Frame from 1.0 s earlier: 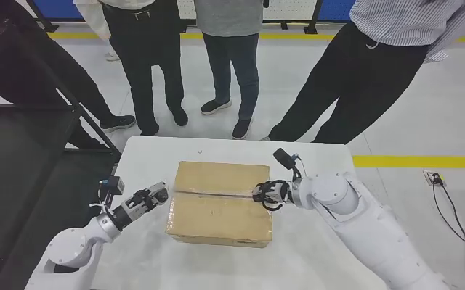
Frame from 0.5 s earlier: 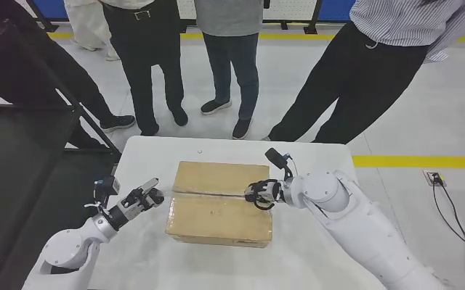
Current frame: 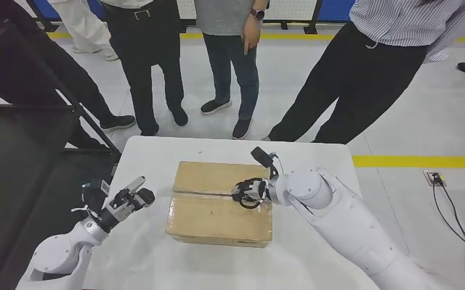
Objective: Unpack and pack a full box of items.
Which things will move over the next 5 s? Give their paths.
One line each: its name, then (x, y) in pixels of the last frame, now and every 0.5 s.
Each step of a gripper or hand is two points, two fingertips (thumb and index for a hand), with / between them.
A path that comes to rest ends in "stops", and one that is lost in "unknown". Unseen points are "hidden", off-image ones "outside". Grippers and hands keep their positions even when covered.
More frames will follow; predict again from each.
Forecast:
left gripper: (144, 178)/(152, 196) (130, 175)/(145, 196) (128, 170)/(145, 190) (129, 174)/(147, 193) (125, 178)/(143, 196) (122, 177)/(142, 195) (132, 173)/(148, 190) (159, 174)/(165, 188) (168, 184)/(170, 191) (171, 187)/(172, 193) (170, 187)/(171, 194)
right gripper: (232, 191)/(232, 197) (222, 191)/(223, 197) (210, 191)/(211, 196) (191, 190)/(192, 196) (177, 191)/(178, 197) (171, 189)/(171, 195) (185, 185)/(185, 193) (219, 189)/(218, 197) (233, 190)/(233, 198) (240, 188)/(240, 197) (255, 187)/(254, 195)
human hand with wristwatch: (243, 41)/(246, 54) (256, 41)/(259, 47) (254, 44)/(256, 51) stops

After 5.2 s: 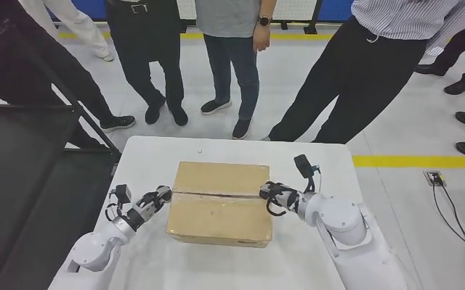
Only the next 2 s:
right gripper: (261, 187)/(260, 194) (269, 192)/(269, 198) (272, 194)/(271, 200) stops
human hand with wristwatch: (253, 46)/(256, 53) (249, 54)/(253, 60) (243, 41)/(242, 51) (235, 24)/(229, 37) (231, 14)/(222, 29)

